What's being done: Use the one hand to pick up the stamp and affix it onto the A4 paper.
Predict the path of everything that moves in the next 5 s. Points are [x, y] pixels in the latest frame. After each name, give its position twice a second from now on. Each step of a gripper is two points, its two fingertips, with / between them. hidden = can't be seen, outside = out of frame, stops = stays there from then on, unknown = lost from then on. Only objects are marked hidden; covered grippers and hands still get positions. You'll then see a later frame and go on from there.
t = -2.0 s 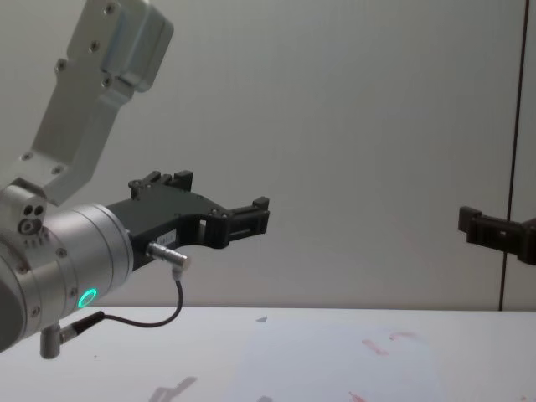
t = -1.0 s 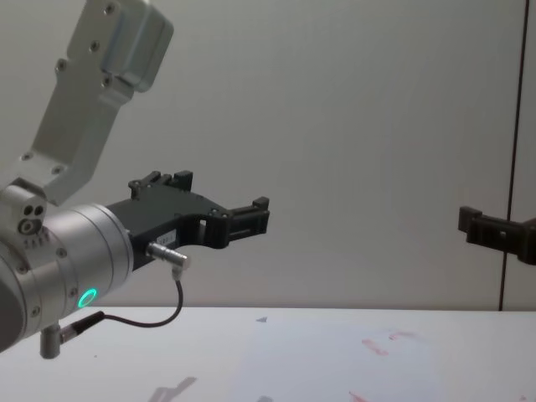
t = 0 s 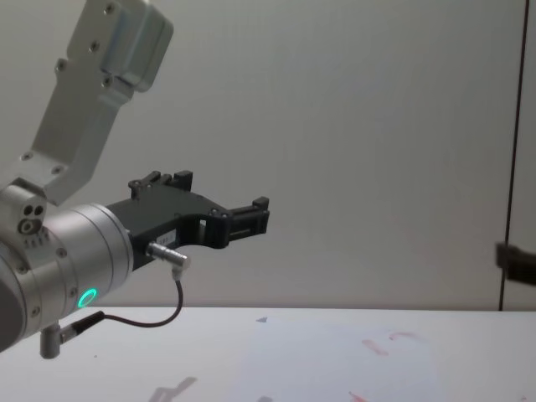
wooden stamp: hidden hidden hidden hidden hidden hidden hidden [525, 326] [464, 305] [380, 349] [333, 398]
right gripper: [501, 254]/[534, 230] outside outside outside outside outside outside [505, 338]/[534, 324] [440, 315]/[472, 303] [357, 357]/[389, 349] [312, 400]/[344, 400]

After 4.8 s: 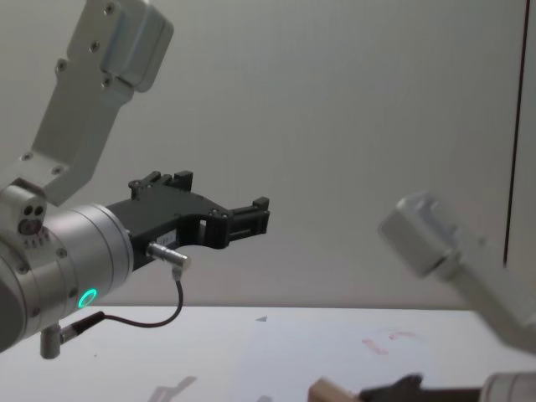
wooden stamp: [333, 398] hidden hidden [319, 349] [386, 328] [470, 301] [520, 286] hidden hidden hidden hidden
right gripper: [312, 400]/[344, 400] outside outside [298, 362]/[330, 348] [365, 340]/[396, 327] [448, 313]/[479, 300] [498, 297]/[529, 284] outside outside outside outside

